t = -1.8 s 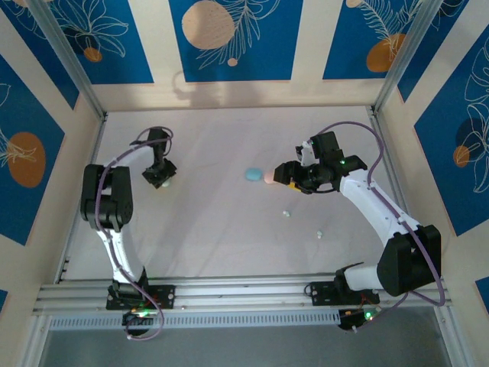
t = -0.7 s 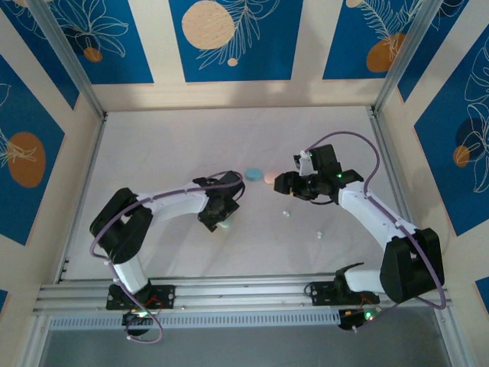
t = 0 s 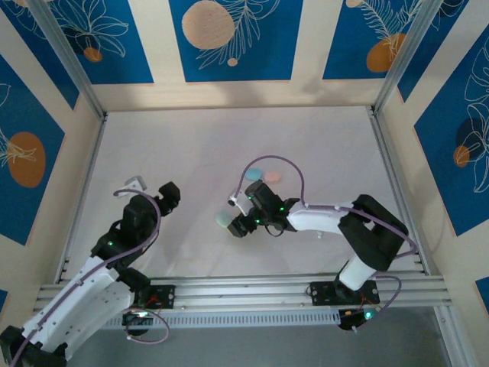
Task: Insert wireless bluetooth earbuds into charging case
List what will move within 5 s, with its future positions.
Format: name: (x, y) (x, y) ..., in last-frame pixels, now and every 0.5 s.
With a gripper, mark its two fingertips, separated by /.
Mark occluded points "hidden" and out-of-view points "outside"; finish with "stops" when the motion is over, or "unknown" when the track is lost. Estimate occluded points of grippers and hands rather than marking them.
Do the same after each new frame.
mint green charging case: (223, 219) (223, 219) (224, 215) (230, 199) (238, 182) (241, 175) (243, 169) (243, 166) (244, 166) (246, 165) (247, 169)
robot's left gripper: (149, 198)/(169, 185) (156, 195)/(180, 186) (162, 195)/(186, 188) (197, 172)/(215, 171) (229, 177)/(239, 175) (239, 176)/(241, 176) (241, 169)/(242, 167) (242, 166)/(243, 164) (242, 166)/(244, 164) (240, 165)/(245, 161) (232, 165)/(240, 184)
robot's right gripper: (232, 220)/(243, 208) (224, 223)/(234, 210) (223, 219)/(228, 211) (236, 191)/(239, 181) (239, 183)/(242, 172) (241, 177)/(245, 165) (249, 171)/(255, 154) (247, 167)/(252, 153) (246, 165)/(250, 152) (250, 163)/(252, 152) (252, 168)/(251, 159)

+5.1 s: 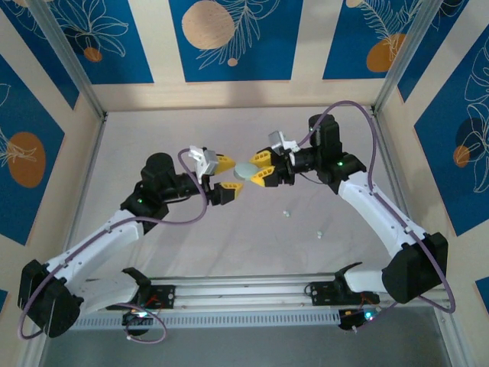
robot's left gripper: (235, 165)/(242, 184) (239, 165)/(244, 182) (241, 167)/(246, 181) (241, 167)/(245, 181) (241, 165)/(246, 180) (241, 167)/(246, 182) (241, 165)/(246, 179) (242, 167)/(246, 181) (243, 167)/(247, 179) (244, 169)/(247, 178) (245, 171)/(247, 180)
robot's right gripper: (250, 170)/(250, 161) (248, 168)/(248, 159) (246, 168)/(246, 158) (246, 168)/(246, 159) (247, 169)/(247, 160) (249, 167)/(248, 158) (249, 169)/(248, 160) (248, 167)/(248, 158) (248, 168)/(248, 159) (248, 169)/(248, 159) (251, 159)/(253, 147)

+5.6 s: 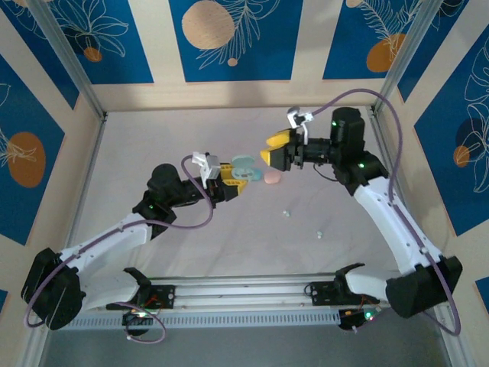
mint green earbud: (319, 235) (319, 235) (319, 235) (319, 235) (319, 235) (314, 234) (309, 236) stops
robot's right gripper: (263, 145)/(271, 135) (304, 174)/(310, 179) (305, 201)/(313, 206) (320, 217)/(329, 226) (321, 220)/(331, 229) (316, 224)/(324, 231) (309, 226)/(317, 232) (311, 224)/(320, 228) (309, 226)/(316, 228) (308, 227)/(317, 230) (306, 229)/(314, 231)

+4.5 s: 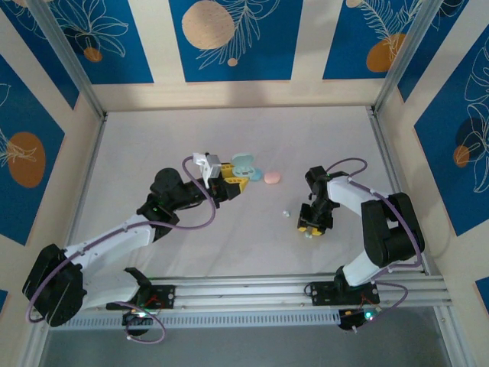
mint green earbud: (309, 235) (306, 237) (306, 237) (300, 229) (286, 208) (273, 193) (262, 180) (251, 169) (245, 170) stops
robot's right gripper: (308, 227)/(317, 230) (306, 229)/(314, 231) (308, 230)/(314, 232) (309, 231)/(312, 232) (292, 206)/(295, 208) (268, 171)/(269, 173) (265, 162)/(266, 164) (249, 159)/(250, 161) (244, 162)/(246, 163) stops

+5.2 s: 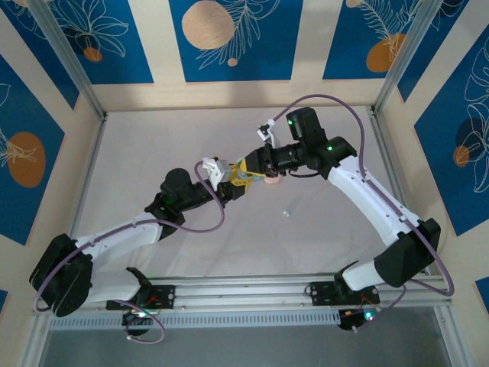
mint green charging case: (248, 169) (247, 167) (243, 162) (241, 160) (240, 159) (239, 159) (239, 159) (239, 158) (237, 158) stops
mint green earbud: (243, 174) (242, 172) (239, 167) (237, 165) (236, 163) (236, 163) (235, 163) (235, 163) stops
mint green earbud: (287, 213) (287, 213) (287, 213) (287, 213) (287, 213) (287, 213) (283, 213) (278, 213) (275, 213) (274, 215) (271, 218)
robot's left gripper: (246, 171)/(250, 178) (245, 169)/(250, 177) (242, 165)/(247, 173) (239, 163)/(244, 171) (239, 163)/(244, 170) (239, 162)/(244, 169) (238, 162)/(243, 170) (238, 162)/(243, 170) (236, 161)/(241, 169) stops
robot's right gripper: (243, 163)/(247, 165) (243, 160)/(251, 162) (267, 149)/(275, 151) (314, 160)/(323, 168) (305, 182)/(313, 189) (291, 204)/(300, 208) (284, 210)/(293, 213) (267, 207)/(277, 211) (268, 196)/(277, 198) (273, 208)/(282, 209) (269, 213)/(277, 214)

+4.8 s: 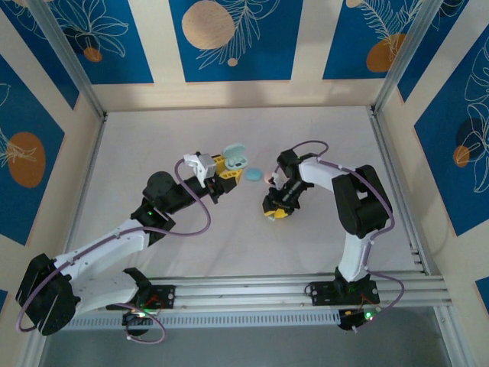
mint green charging case: (235, 157) (235, 156) (234, 156) (234, 156) (234, 156) (235, 157) (240, 162) (245, 167) (248, 171) stops
mint green earbud: (231, 162) (231, 162) (230, 162) (230, 161) (230, 161) (231, 162) (236, 167) (240, 172) (243, 174) stops
mint green earbud: (271, 218) (271, 219) (270, 219) (270, 220) (270, 220) (268, 216) (264, 198) (259, 180) (256, 170) (254, 172) (252, 173)
robot's left gripper: (234, 160)/(240, 168) (234, 160)/(240, 168) (234, 160)/(240, 168) (233, 160)/(239, 168) (233, 160)/(239, 168) (233, 160)/(239, 168) (235, 164)/(241, 171) (241, 169)/(246, 177) (245, 173)/(250, 182) stops
robot's right gripper: (269, 213)/(278, 214) (269, 210)/(278, 211) (268, 208)/(275, 208) (269, 214)/(275, 212) (269, 215)/(274, 214) (270, 210)/(274, 209) (269, 178)/(273, 179) (265, 163)/(267, 165) (257, 162)/(259, 163) (255, 164)/(257, 165) (253, 164)/(256, 166)

